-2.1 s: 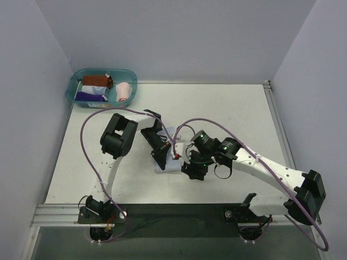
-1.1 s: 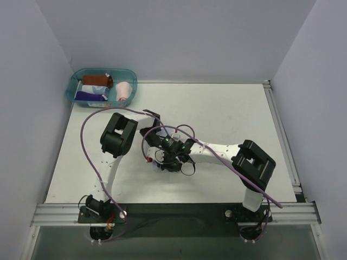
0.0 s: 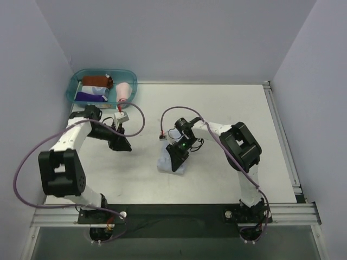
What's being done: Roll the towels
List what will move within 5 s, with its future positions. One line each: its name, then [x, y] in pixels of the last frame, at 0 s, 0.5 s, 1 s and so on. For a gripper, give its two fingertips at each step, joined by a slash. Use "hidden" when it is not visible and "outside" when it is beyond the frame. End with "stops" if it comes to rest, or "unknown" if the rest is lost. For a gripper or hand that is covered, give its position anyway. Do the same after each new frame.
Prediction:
robot's left gripper: [130, 146]/[132, 149] [155, 163]/[153, 174] [169, 169]/[166, 178] [170, 167]/[167, 178] [168, 164]/[165, 176] [170, 162]/[166, 173] [170, 162]/[167, 173] [170, 168]/[169, 172] [171, 168]/[170, 171] [171, 166]/[171, 168] [170, 166]/[170, 167]
robot's right gripper: [174, 171]/[174, 170] [173, 172]/[173, 172] [173, 173]/[173, 173] [173, 171]/[174, 171] [174, 171]/[174, 171] [174, 171]/[174, 171] [174, 171]/[174, 171] [176, 165]/[178, 165] [207, 132]/[209, 131] [207, 165]/[209, 162] [181, 173]/[183, 164]

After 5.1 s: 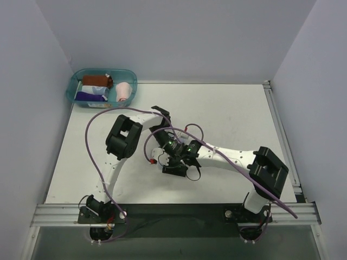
light blue towel: [173, 154] [172, 153] [168, 152] [168, 155] [170, 159] [172, 162] [172, 161] [175, 157] [174, 154] stops
robot's left gripper: [170, 166]/[170, 167] [170, 166]/[170, 167] [161, 157]/[162, 159] [126, 129]/[129, 132] [150, 159]/[149, 173] [165, 167]/[161, 179] [168, 165]/[165, 175] [170, 168]/[169, 170] [171, 161]/[171, 162] [171, 158]/[171, 159] [171, 158]/[171, 159]
robot's right gripper: [179, 171]/[180, 163] [176, 167]/[176, 164] [170, 166]/[170, 164] [170, 167]/[171, 165] [171, 171]/[171, 170] [172, 171]/[172, 171] [172, 171]/[173, 171] [180, 158]/[183, 159] [204, 144]/[208, 141] [189, 170]/[191, 162] [178, 163]/[179, 155]

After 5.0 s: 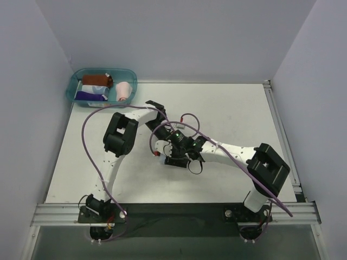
light blue towel: [172, 154] [170, 154] [170, 162] [168, 168] [168, 170] [169, 168] [169, 166] [169, 164] [169, 163] [167, 162] [166, 162]
robot's left gripper: [171, 158]/[171, 159] [167, 158]/[167, 158] [147, 144]/[148, 146] [137, 148]/[139, 153] [155, 168]/[154, 179] [165, 166]/[161, 177] [165, 172]/[163, 175] [165, 163]/[164, 166] [165, 161]/[165, 162] stops
robot's right gripper: [178, 163]/[179, 154] [175, 160]/[175, 159] [175, 170]/[175, 168] [172, 174]/[173, 174] [171, 173]/[172, 173] [172, 173]/[172, 173] [173, 164]/[177, 164] [198, 136]/[202, 134] [186, 153]/[191, 152] [175, 157]/[181, 157] [175, 160]/[176, 161]

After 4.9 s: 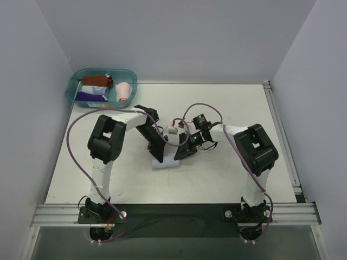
light blue towel: [166, 162] [163, 162] [164, 161] [165, 158] [152, 139] [124, 100] hidden hidden hidden hidden hidden
robot's left gripper: [163, 160]/[163, 162] [153, 151]/[154, 161] [162, 154]/[159, 167] [164, 151]/[162, 159] [152, 132]/[154, 138] [114, 72]/[121, 74] [101, 77]/[107, 80] [109, 86]/[115, 89] [112, 91]/[118, 94] [109, 95]/[115, 97] [106, 94]/[117, 97]
robot's right gripper: [176, 160]/[176, 160] [173, 161]/[174, 162] [173, 158]/[174, 159] [174, 155]/[174, 155] [191, 131]/[199, 140] [199, 131]/[208, 139] [200, 132]/[209, 140] [202, 132]/[211, 140] stops

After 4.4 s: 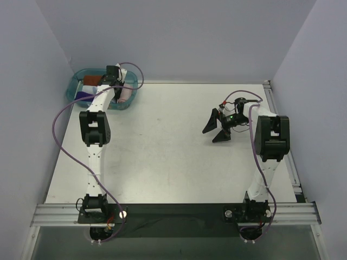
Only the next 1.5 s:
robot's left gripper: [109, 95]/[115, 97] [107, 95]/[116, 98] [101, 85]/[116, 91] [104, 82]/[122, 88]
robot's right gripper: [203, 133]/[212, 142] [203, 133]/[212, 142] [203, 132]/[212, 140] [219, 126]/[230, 131]

